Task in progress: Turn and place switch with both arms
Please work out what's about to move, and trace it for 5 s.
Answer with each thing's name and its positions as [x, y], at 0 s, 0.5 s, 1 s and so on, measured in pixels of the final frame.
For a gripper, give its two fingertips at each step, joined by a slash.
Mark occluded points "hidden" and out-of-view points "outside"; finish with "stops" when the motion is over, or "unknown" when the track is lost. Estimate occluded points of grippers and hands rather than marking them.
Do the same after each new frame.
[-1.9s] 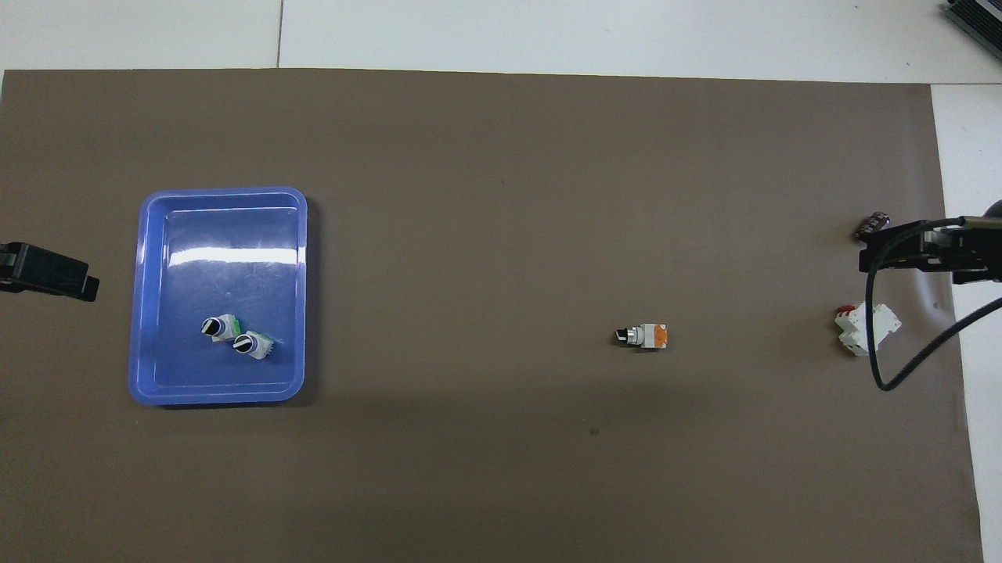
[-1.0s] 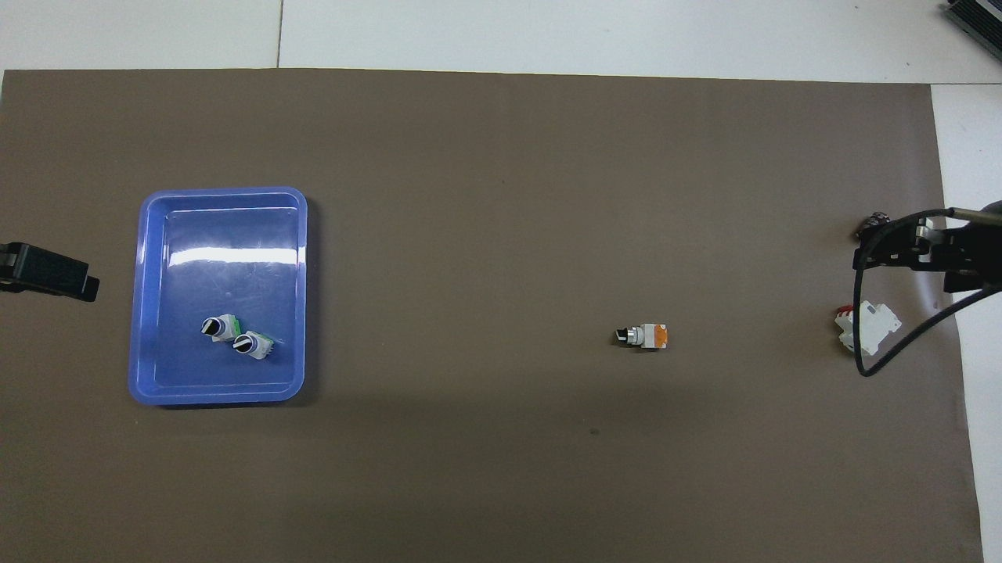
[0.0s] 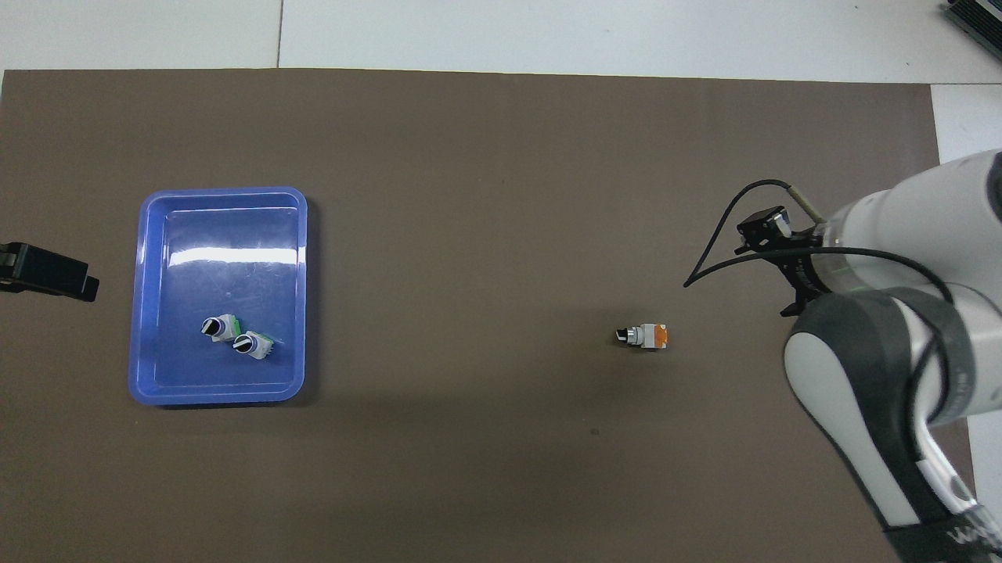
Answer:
white and orange rotary switch with black knob: [642, 336] [642, 336] [642, 336] [642, 336] [638, 330] [622, 312] [606, 293] [537, 261] [426, 238] [378, 252] [375, 254]
robot's left gripper: [86, 289]/outside [86, 289]/outside [86, 289]/outside [86, 289]/outside [86, 289]/outside [97, 289]/[7, 282] [153, 273]/[76, 280] [233, 216]/[175, 258] [324, 186]/[277, 252] [365, 198]/[328, 258] [357, 206]/[328, 260]
robot's right gripper: [790, 300]/[746, 244] [676, 321]/[660, 263] [652, 338]/[647, 283] [650, 354]/[644, 300] [648, 338]/[645, 315] [647, 342]/[643, 319] [612, 305]/[608, 275] [543, 276]/[541, 240] [428, 241]/[433, 202] [379, 271]/[382, 232] [376, 274]/[379, 235]

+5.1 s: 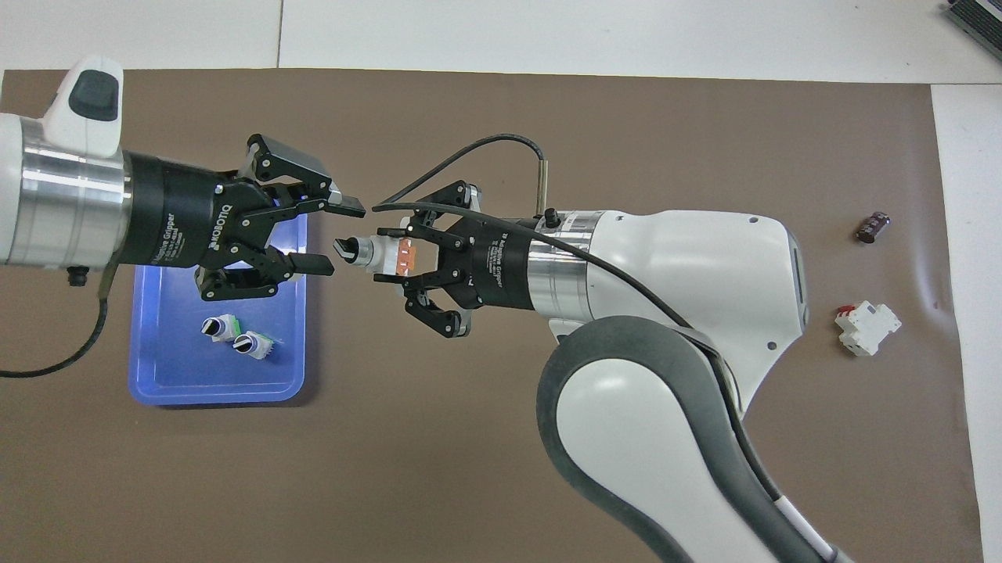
white and orange rotary switch with black knob: [376, 253] [376, 252] [376, 252] [376, 250] [376, 250] [374, 252] [370, 248] [368, 246] [368, 246] [367, 245] [340, 238]
robot's left gripper: [356, 208]/[328, 262] [354, 224]/[335, 260] [350, 239]/[340, 257] [347, 242]/[343, 248] [347, 246]/[341, 250] [347, 248]/[340, 248] [342, 244]/[336, 242] [339, 242]/[334, 238] [338, 242]/[333, 238] [338, 242]/[333, 238] [320, 238]/[315, 233]

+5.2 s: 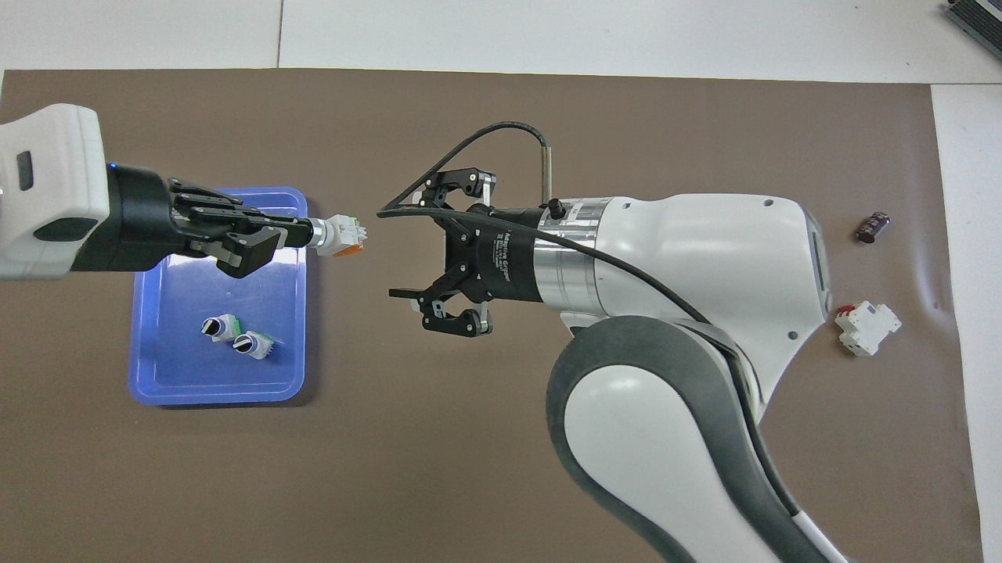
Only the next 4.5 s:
white and orange rotary switch with black knob: [332, 236] [307, 251] [283, 265] [258, 280] [258, 293] stops
robot's left gripper: [299, 232]/[294, 228] [263, 232]/[257, 227] [245, 250]/[239, 246] [245, 276]/[240, 273] [252, 293]/[229, 280] [228, 315]/[171, 291] [156, 271]/[80, 258] [81, 232]/outside [52, 254]/outside [57, 258]/outside
robot's right gripper: [393, 286]/[393, 211] [464, 281]/[438, 195] [563, 229]/[519, 162] [666, 208]/[609, 160] [798, 232]/[723, 213] [975, 257]/[885, 246] [990, 265]/[901, 251] stops

